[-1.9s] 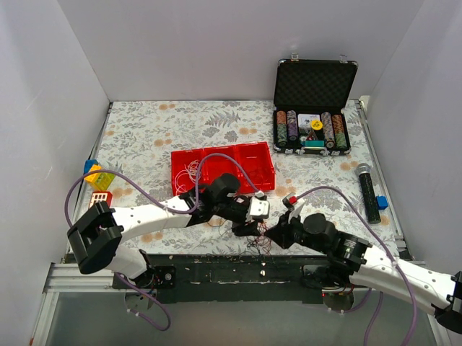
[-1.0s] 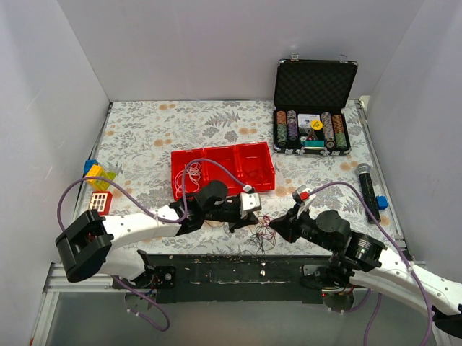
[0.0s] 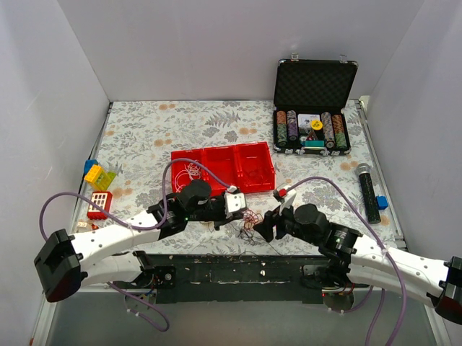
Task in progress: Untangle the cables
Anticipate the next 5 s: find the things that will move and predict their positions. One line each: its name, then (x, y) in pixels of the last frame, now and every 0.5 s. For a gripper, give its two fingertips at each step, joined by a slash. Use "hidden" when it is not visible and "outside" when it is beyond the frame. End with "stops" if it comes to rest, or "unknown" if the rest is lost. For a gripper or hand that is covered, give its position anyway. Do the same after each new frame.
thin red cable: (251, 220) (252, 217) (266, 204) (284, 179) (286, 169) (271, 199) (256, 170) (279, 138) (345, 117) (420, 178) (385, 189)
thin black cable: (246, 232) (249, 229) (250, 225) (240, 219) (237, 216) (261, 223) (238, 221) (231, 225) (224, 225) (217, 221) (227, 222)
thin black cable: (250, 236) (251, 236) (249, 233) (238, 230) (238, 227) (258, 227) (237, 227) (231, 232) (228, 234) (224, 234) (231, 232)
robot's left gripper: (243, 216)/(243, 217) (241, 218)/(241, 219) (232, 227)/(232, 228) (217, 236)/(217, 237) (215, 216)/(218, 243) (229, 186)/(241, 215) (262, 188)/(266, 195) (249, 207)/(250, 210) (232, 224)/(233, 226) (225, 224)/(225, 228) (231, 212)/(232, 215)
robot's right gripper: (254, 226)/(265, 216) (263, 214)/(263, 214) (290, 188)/(290, 188) (319, 159)/(319, 159) (315, 129)/(315, 129) (264, 147)/(264, 147) (267, 130)/(267, 130) (295, 101)/(295, 101) (437, 48)/(437, 48) outside (380, 45)/(380, 45)

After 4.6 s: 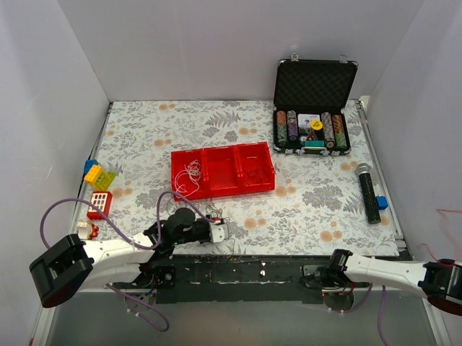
thin red cable: (445, 234) (372, 179) (299, 124) (272, 94) (269, 91) (264, 92) (267, 87) (266, 99) (268, 96) (271, 86) (266, 95)
thin black cable: (217, 221) (229, 222) (241, 224) (247, 225) stops
thin black cable: (224, 234) (232, 232) (241, 229) (245, 228) stops
robot's left gripper: (224, 224)/(225, 227) (233, 210)/(234, 213) (234, 212)/(234, 214) (230, 217)/(231, 220) (228, 218)/(229, 221) (226, 217)/(227, 220) stops
robot's right gripper: outside (355, 45)/(355, 45) (276, 48)/(276, 48) (279, 30)/(279, 30) (285, 33)/(285, 33) (278, 42)/(278, 42) (285, 25)/(285, 25) (278, 46)/(278, 46) (281, 39)/(281, 39) (287, 23)/(287, 23) (279, 39)/(279, 39)

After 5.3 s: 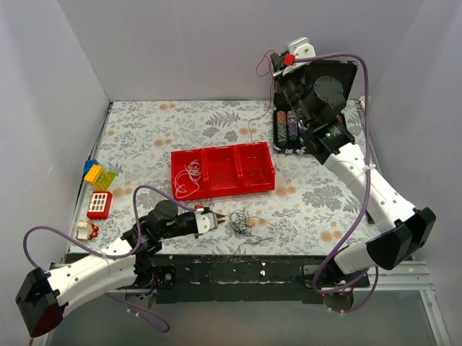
thin red cable: (263, 107) (261, 140) (256, 162) (253, 168) stops
robot's left gripper: (225, 217)/(225, 220) (224, 217)/(225, 220) (224, 216)/(225, 220) (224, 216)/(224, 219) (222, 215)/(224, 226) (231, 226)/(230, 236) (238, 230)/(238, 231) (243, 216)/(243, 217) (239, 219)/(238, 228) (243, 219)/(242, 228) (241, 219)/(240, 238)
robot's right gripper: (273, 54)/(273, 54) (271, 109)/(271, 109) (269, 128)/(269, 128) (258, 152)/(258, 152) (248, 157)/(259, 153) (261, 158)/(275, 153) (270, 184)/(278, 181) (248, 217)/(257, 207) (247, 220)/(255, 213) (248, 216)/(250, 214) (252, 207)/(252, 207)

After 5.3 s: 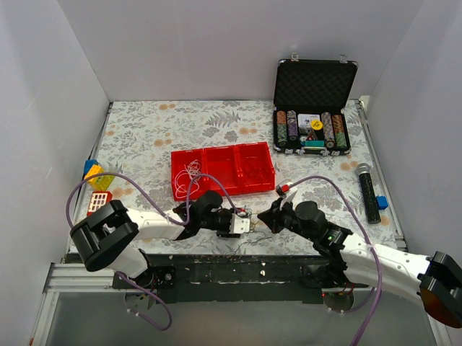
thin black cable: (251, 224) (249, 221) (247, 218) (245, 216) (243, 214) (250, 187) (258, 169) (250, 169) (249, 169) (244, 155) (229, 132)
thin black cable: (249, 230) (248, 228) (252, 225) (257, 223) (262, 220) (262, 226) (258, 225) (245, 219) (243, 220) (243, 220) (248, 227)
robot's left gripper: (243, 223)/(242, 232) (244, 223)/(244, 224) (246, 225)/(246, 226) (251, 216)/(251, 217) (257, 194)/(257, 195) (252, 132)/(253, 134) (236, 92)/(238, 94) (238, 91)/(240, 93) (244, 98)/(245, 100) (233, 79)/(235, 80) outside
robot's right gripper: (258, 215)/(258, 215) (250, 224)/(255, 221) (247, 216)/(249, 215) (252, 205)/(252, 205) (267, 217)/(267, 217) (267, 224)/(268, 224) (260, 224)/(271, 219) (269, 205)/(281, 195) (239, 188)/(253, 174) (235, 182)/(238, 179) (245, 215)/(248, 212)

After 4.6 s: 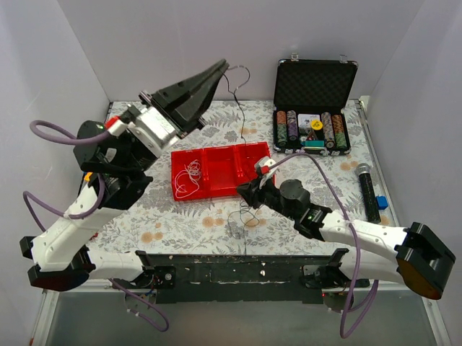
thin black cable: (243, 148) (224, 127) (214, 116) (249, 137) (261, 204) (263, 217) (263, 218) (261, 220) (262, 219) (266, 210) (267, 173)
thin black cable: (243, 221) (249, 229) (255, 234) (261, 231) (261, 230) (260, 229) (260, 230) (256, 232) (258, 232) (262, 229) (264, 232)
robot's left gripper: (227, 60)/(228, 62) outside outside (188, 74)/(190, 75) (214, 193)/(217, 212) (238, 181)/(245, 214) (261, 205)/(265, 220) (267, 209)/(270, 219) (268, 210)/(268, 211) (265, 190)/(265, 192) (251, 118)/(252, 120)
robot's right gripper: (236, 188)/(238, 186) (249, 223)/(253, 220) (252, 231)/(259, 225) (259, 220)/(260, 220) (264, 212)/(264, 212) (264, 205)/(264, 205) (263, 200)/(263, 200) (262, 200)/(262, 200) (263, 199)/(263, 199) (267, 213)/(267, 213) (271, 223)/(271, 223)

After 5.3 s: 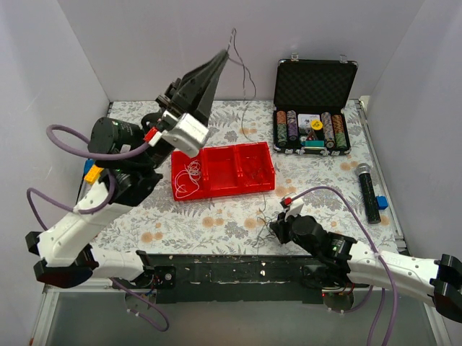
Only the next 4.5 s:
thin black cable: (250, 126) (238, 115) (213, 124) (161, 132) (154, 131) (180, 125) (208, 120) (157, 86) (99, 56) (146, 59)
thin black cable: (268, 227) (271, 226) (272, 227) (299, 219) (342, 204) (393, 200) (441, 199) (447, 206) (394, 193) (317, 181)
robot's left gripper: (228, 50)/(230, 52) outside outside outside outside outside (11, 13)/(13, 13) (26, 15)/(27, 15) (85, 16)/(86, 16) outside
robot's right gripper: (271, 224)/(271, 224) (272, 226)/(272, 226) (276, 227)/(276, 227) (306, 212)/(306, 212) (351, 199)/(351, 199) (403, 188)/(403, 188) outside outside (394, 186)/(394, 186) (326, 161)/(326, 161)

